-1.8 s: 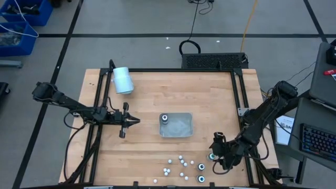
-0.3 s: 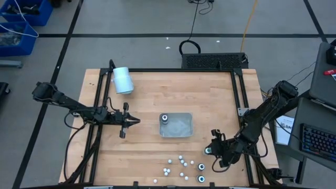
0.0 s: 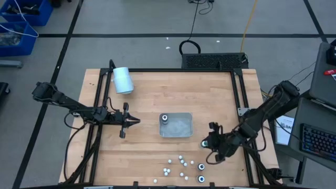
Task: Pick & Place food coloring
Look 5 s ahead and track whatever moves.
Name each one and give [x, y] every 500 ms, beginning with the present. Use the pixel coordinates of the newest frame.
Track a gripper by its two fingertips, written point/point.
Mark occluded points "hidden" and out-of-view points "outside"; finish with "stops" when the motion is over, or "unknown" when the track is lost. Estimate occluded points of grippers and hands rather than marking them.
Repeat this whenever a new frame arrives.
green food coloring bottle: [205, 144] [192, 135] [174, 129] hidden hidden hidden hidden hidden hidden [164, 130] [164, 130]
robot's right gripper: [203, 146]/[203, 141] [190, 137]/[190, 133] [173, 131]/[172, 126] [164, 127]/[164, 123] [163, 127]/[163, 123] [163, 128]/[163, 124] [162, 130]/[162, 125] [163, 132]/[162, 126] [162, 132]/[162, 125] [161, 129]/[160, 120] [185, 121]/[185, 114]

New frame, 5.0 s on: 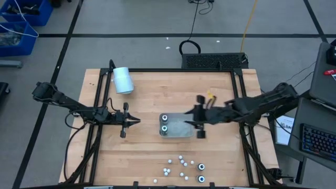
robot's right gripper: [185, 121]/[185, 114] [194, 131]/[194, 130] [199, 148]/[199, 146] [206, 166]/[200, 157] [203, 170]/[196, 159] [202, 171]/[196, 160] [202, 171]/[197, 162] [203, 171]/[198, 164] [203, 171]/[198, 164] [202, 170]/[199, 165] [200, 168]/[198, 164]

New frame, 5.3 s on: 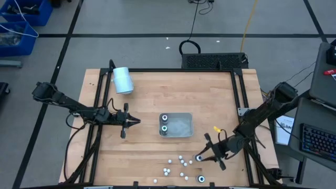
dark food coloring bottle: [198, 158] [190, 137] [184, 130] [177, 123] [173, 119] stops
robot's right gripper: [200, 160]/[198, 156] [191, 138]/[190, 134] [172, 124]/[173, 120] [171, 120]/[172, 116] [172, 118]/[173, 114] [170, 119]/[171, 116] [170, 119]/[171, 115] [169, 121]/[171, 113] [180, 130]/[180, 119] [195, 156]/[191, 146] [203, 151]/[200, 144]

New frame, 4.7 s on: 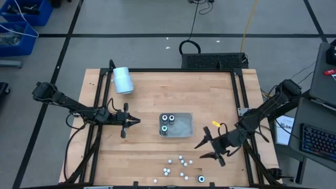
blue food coloring bottle: [201, 179] [201, 179] [201, 179] [201, 179] [200, 179] [200, 178] [200, 177] [188, 160] [174, 131] [176, 127] [174, 127]
robot's right gripper: [199, 157]/[195, 148] [206, 147]/[203, 141] [208, 159]/[203, 151] [202, 181]/[195, 171] [202, 185]/[195, 175] [201, 183]/[196, 176] [200, 182]/[197, 178] [186, 162]/[185, 157] [172, 132]/[171, 128] [173, 128]/[173, 123] [172, 127]/[172, 122]

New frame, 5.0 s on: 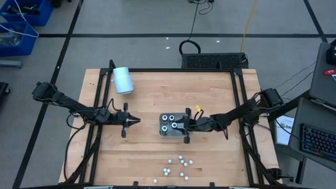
robot's left gripper: [141, 120]/[141, 121] [141, 120]/[141, 121] [141, 120]/[141, 121] [141, 120]/[141, 121] [141, 120]/[141, 121] [141, 120]/[141, 121] [141, 120]/[141, 121] [141, 120]/[141, 121] [142, 115]/[143, 116] [162, 137]/[162, 139] [156, 165]/[156, 167]
robot's right gripper: [172, 127]/[172, 122] [169, 127]/[170, 123] [169, 127]/[170, 123] [168, 128]/[169, 122] [178, 128]/[178, 121] [199, 118]/[199, 118] [203, 116]/[203, 116] [206, 117]/[206, 117] stops

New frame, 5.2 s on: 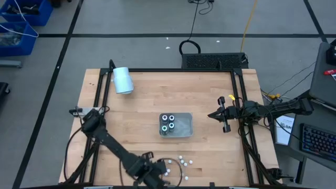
robot's left gripper: [157, 173]/[157, 177] [155, 179]/[156, 188] [156, 177]/[158, 186] [156, 177]/[157, 187] [156, 176]/[157, 186] [157, 176]/[158, 185] [157, 177]/[157, 183] [157, 179]/[157, 183] [161, 171]/[161, 174] [176, 135]/[176, 138] [186, 117]/[187, 120]

